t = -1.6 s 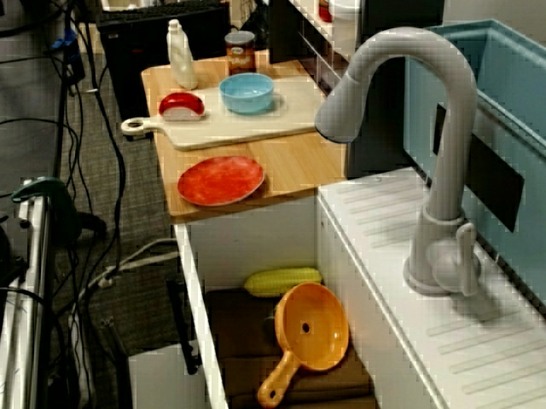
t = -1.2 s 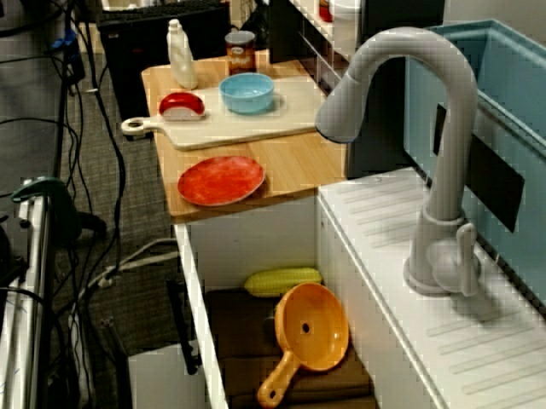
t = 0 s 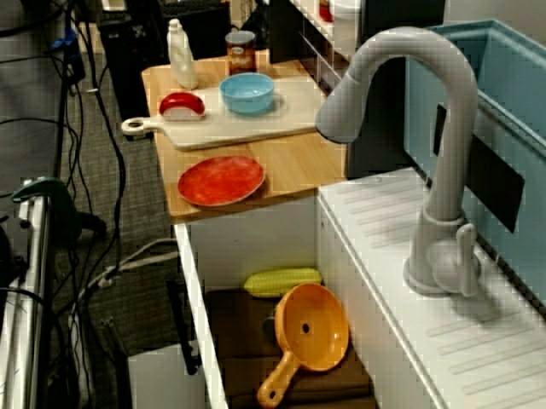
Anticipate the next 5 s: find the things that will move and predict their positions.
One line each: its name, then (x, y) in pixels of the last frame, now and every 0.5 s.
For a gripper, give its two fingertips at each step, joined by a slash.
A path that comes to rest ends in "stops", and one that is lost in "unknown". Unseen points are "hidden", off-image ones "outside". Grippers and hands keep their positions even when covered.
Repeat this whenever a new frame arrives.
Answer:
red and white toy sushi: (182, 107) (182, 107) (182, 107) (182, 107) (182, 107) (182, 107) (182, 106) (183, 106) (183, 105) (179, 96) (172, 82)
black robot gripper: (150, 44)/(144, 61) (166, 58)/(162, 76) (176, 69)/(174, 88) (178, 77)/(175, 97) (181, 78)/(176, 97) (178, 83)/(171, 103) (178, 88)/(172, 108) (181, 91)/(179, 111) (181, 95)/(180, 112) (177, 89)/(176, 103) (171, 74)/(169, 87)

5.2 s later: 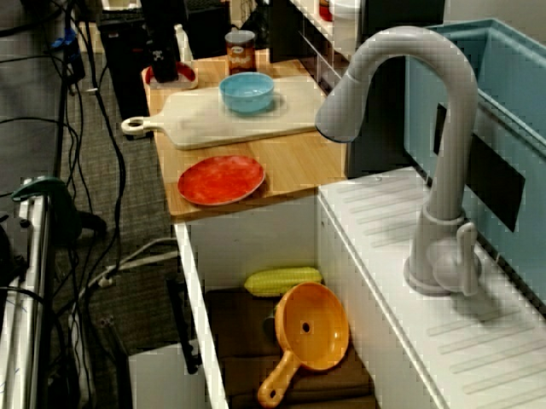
red and white toy sushi: (170, 76) (172, 89) (183, 104) (191, 123) (200, 143) (204, 155) (205, 162) (207, 169) stops
black robot gripper: (168, 68)/(166, 81) (171, 82)/(171, 96) (181, 96)/(184, 111) (188, 116)/(194, 131) (196, 135)/(203, 151) (194, 136)/(205, 150) (185, 124)/(202, 137) (176, 111)/(199, 124) (172, 95)/(200, 105) (175, 73)/(209, 79) (177, 51)/(218, 53)

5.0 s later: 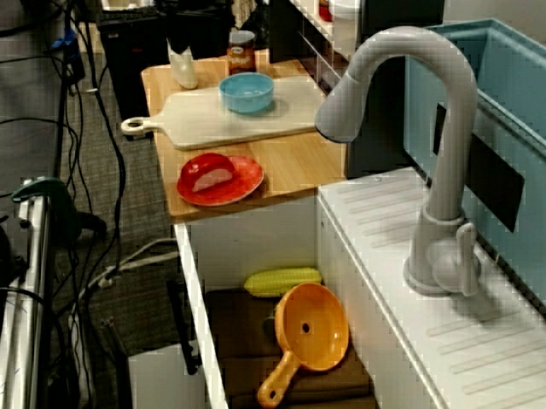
light blue bowl: (247, 93) (247, 93) (247, 93) (247, 93) (247, 93) (240, 99) (224, 100) (210, 101) (195, 102) (188, 98) (213, 100)
black robot gripper: (177, 51)/(218, 53) (196, 66)/(236, 66) (203, 79)/(243, 78) (203, 92)/(241, 92) (207, 98)/(236, 95) (209, 99)/(219, 99) (194, 98)/(203, 97) (179, 99)/(188, 99) (164, 101)/(174, 101) (157, 96)/(166, 96) (181, 95)/(191, 96)

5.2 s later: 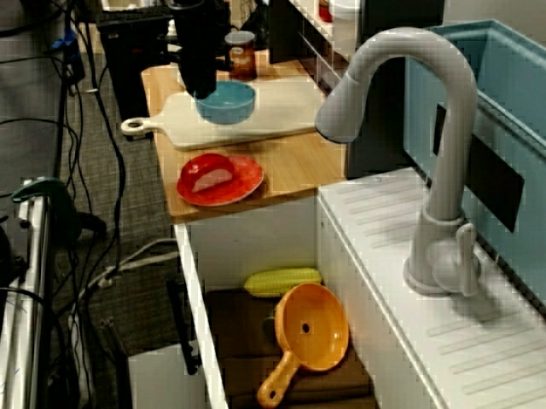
light blue bowl: (225, 102) (260, 113) (295, 135) (295, 141) stops
black robot gripper: (194, 95)/(203, 97) (227, 106)/(236, 108) (263, 126)/(272, 130) (261, 121)/(281, 126) (241, 115)/(276, 126) (224, 97)/(255, 108) (203, 99)/(230, 111) (188, 108)/(213, 121) (184, 120)/(209, 134) (182, 133)/(208, 148) (186, 143)/(213, 158)

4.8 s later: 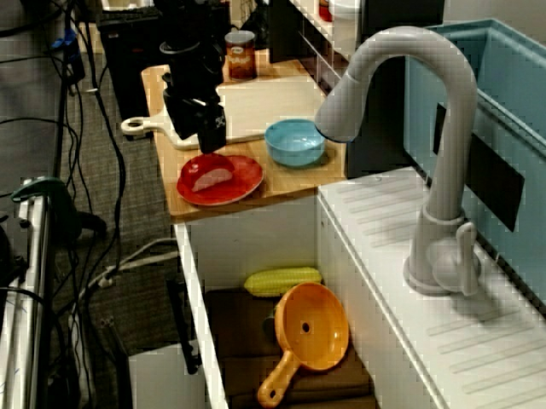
red and white toy sushi: (207, 173) (207, 173) (206, 164) (202, 140) (198, 117) (208, 86) (229, 51) (244, 52) (241, 61) (238, 67) (238, 72)
black robot gripper: (185, 137)/(212, 152) (188, 152)/(216, 168) (190, 152)/(218, 170) (188, 133)/(215, 149) (187, 113)/(211, 128) (199, 85)/(222, 99) (221, 51)/(241, 64) (236, 52)/(256, 63) (232, 60)/(253, 72) (229, 67)/(250, 79) (229, 72)/(249, 83)

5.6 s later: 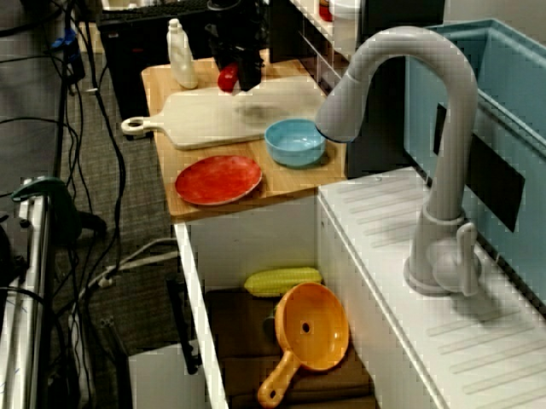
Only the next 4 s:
red and white toy sushi: (237, 78) (239, 82) (240, 86) (235, 101) stops
black robot gripper: (229, 78)/(249, 89) (230, 82)/(251, 93) (230, 86)/(251, 98) (226, 86)/(252, 101) (222, 86)/(248, 100) (214, 80)/(240, 94) (206, 74)/(231, 87) (197, 69)/(222, 81) (184, 63)/(211, 75)

